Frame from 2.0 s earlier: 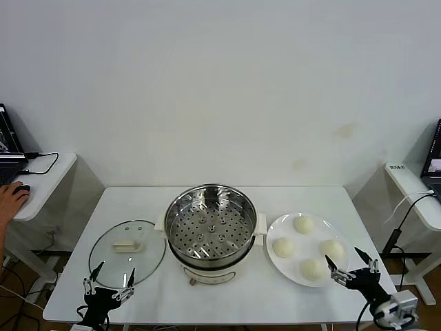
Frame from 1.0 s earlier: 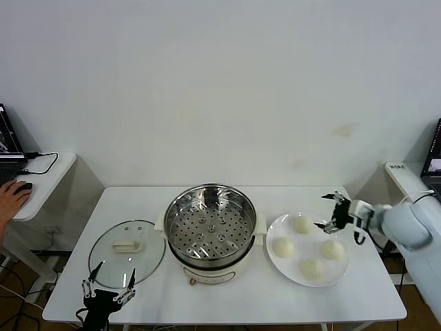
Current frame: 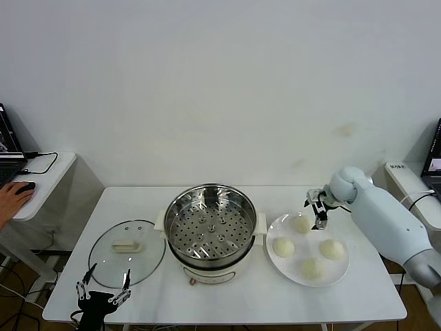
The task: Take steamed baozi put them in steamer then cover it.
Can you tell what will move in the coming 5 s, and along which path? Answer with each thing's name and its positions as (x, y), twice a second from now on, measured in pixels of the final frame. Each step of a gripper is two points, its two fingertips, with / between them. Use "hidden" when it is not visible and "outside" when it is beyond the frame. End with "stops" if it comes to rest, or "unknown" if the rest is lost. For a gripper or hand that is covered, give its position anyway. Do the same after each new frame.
white baozi: (304, 224) (304, 224) (304, 224) (303, 223) (300, 210) (276, 196) (247, 194) (218, 192) (212, 203) (209, 207) (209, 208)
robot's left gripper: (96, 263)/(129, 269) (99, 265)/(132, 271) (101, 266)/(133, 272) (100, 266)/(132, 272) (102, 267)/(134, 273) (101, 264)/(134, 270) (98, 265)/(132, 271) (97, 267)/(131, 272) (98, 269)/(132, 274) stops
robot's right gripper: (307, 209)/(313, 230) (307, 213)/(312, 235) (307, 216)/(310, 237) (306, 217)/(309, 231) (301, 200)/(304, 214) (262, 168)/(269, 183) (223, 172)/(237, 183) (210, 191)/(227, 196) (204, 201)/(221, 205) (202, 205)/(219, 210) (199, 190)/(222, 202)

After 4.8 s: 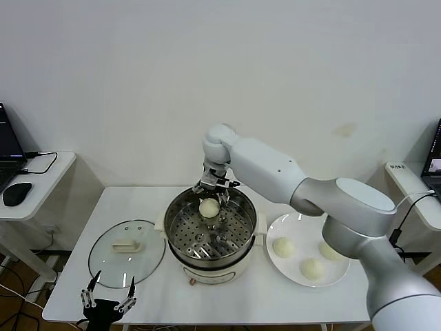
white baozi: (283, 247) (283, 247) (283, 247) (283, 247) (283, 247) (283, 247) (283, 247) (284, 240) (285, 221) (259, 191) (218, 196)
robot's right gripper: (198, 198)/(221, 207) (215, 170)/(233, 190) (275, 178)/(280, 202) (289, 218)/(291, 241) (287, 233)/(287, 255) (285, 238)/(285, 259) (285, 237)/(285, 259) (286, 239)/(286, 252) (286, 213)/(286, 226) (260, 181)/(261, 196) (217, 189)/(218, 204)

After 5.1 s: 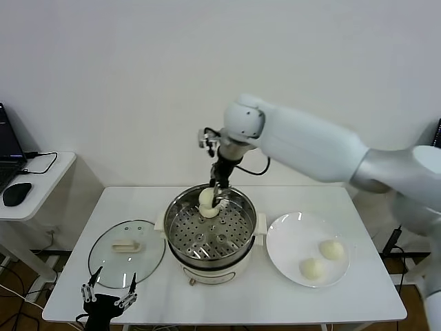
white baozi: (209, 198) (195, 213) (189, 223) (189, 226) stops
robot's left gripper: (102, 267)/(135, 273) (101, 268)/(135, 275) (102, 269)/(135, 275) (103, 269)/(136, 275) (103, 269)/(136, 275) (104, 271)/(137, 277) (105, 276)/(137, 282) (103, 278)/(136, 284) (105, 281)/(136, 287) stops
robot's right gripper: (211, 193)/(212, 208) (193, 209)/(195, 224) (190, 217)/(192, 231) (190, 217)/(192, 235) (201, 201)/(205, 225) (260, 200)/(267, 226) (297, 229)/(304, 254) (311, 251)/(318, 276) (314, 258)/(320, 283) (313, 259)/(318, 283) (313, 261)/(316, 280)

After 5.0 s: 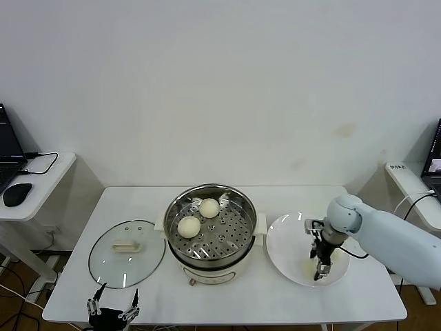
white baozi: (313, 269) (317, 261) (290, 207) (257, 210) (225, 214) (210, 223) (208, 235) (208, 240) (208, 246) stops
robot's left gripper: (106, 283)/(137, 289) (110, 279)/(141, 286) (106, 275)/(138, 280) (100, 271)/(132, 276) (99, 273)/(131, 277) (99, 273)/(132, 277) (100, 274)/(132, 278) (100, 274)/(132, 278) (99, 273)/(132, 277) stops
robot's right gripper: (313, 261)/(316, 280) (316, 253)/(318, 270) (288, 199)/(291, 215) (230, 179)/(239, 196) (209, 204)/(226, 216) (202, 222)/(221, 229) (198, 235)/(219, 239) (200, 246)/(221, 249) (194, 241)/(222, 247) (211, 197)/(235, 214) (273, 180)/(280, 204)

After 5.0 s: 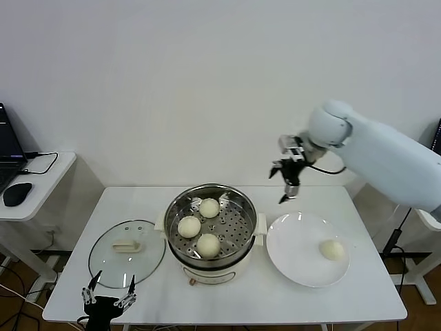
white baozi: (332, 250) (332, 250) (332, 250) (332, 250) (332, 250) (332, 250) (333, 248) (319, 237) (281, 212) (242, 188) (234, 207)
robot's left gripper: (102, 271)/(135, 275) (102, 271)/(134, 276) (102, 272)/(134, 277) (103, 275)/(135, 280) (105, 277)/(137, 281) (107, 278)/(138, 283) (108, 278)/(139, 283) (108, 278)/(139, 283) (105, 274)/(136, 279) (103, 269)/(134, 274) (102, 269)/(134, 274)
robot's right gripper: (273, 180)/(280, 204) (309, 202)/(313, 225) (326, 226)/(330, 248) (329, 234)/(332, 256) (331, 237)/(335, 259) (332, 239)/(336, 261) (334, 243)/(337, 259) (331, 233)/(332, 247) (293, 188)/(294, 203) (246, 181)/(248, 196) (233, 199)/(236, 214)

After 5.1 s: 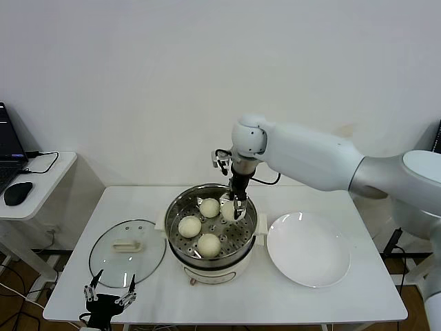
white baozi: (233, 211) (234, 220) stops
robot's left gripper: (103, 269)/(134, 274) (103, 269)/(135, 274) (101, 265)/(133, 269) (97, 255)/(129, 256) (100, 241)/(131, 247) (113, 235)/(132, 251) (121, 240)/(127, 258) (116, 229)/(120, 247) (116, 223)/(121, 241) (118, 221)/(125, 236) (120, 229)/(123, 235)
robot's right gripper: (234, 203)/(237, 218) (234, 213)/(238, 229) (235, 199)/(239, 221) (247, 154)/(237, 178) (310, 152)/(286, 164) (338, 201)/(313, 204) (347, 221)/(322, 222) (352, 229)/(327, 229) (355, 235)/(329, 235) (355, 239)/(330, 238) (354, 242)/(328, 241)

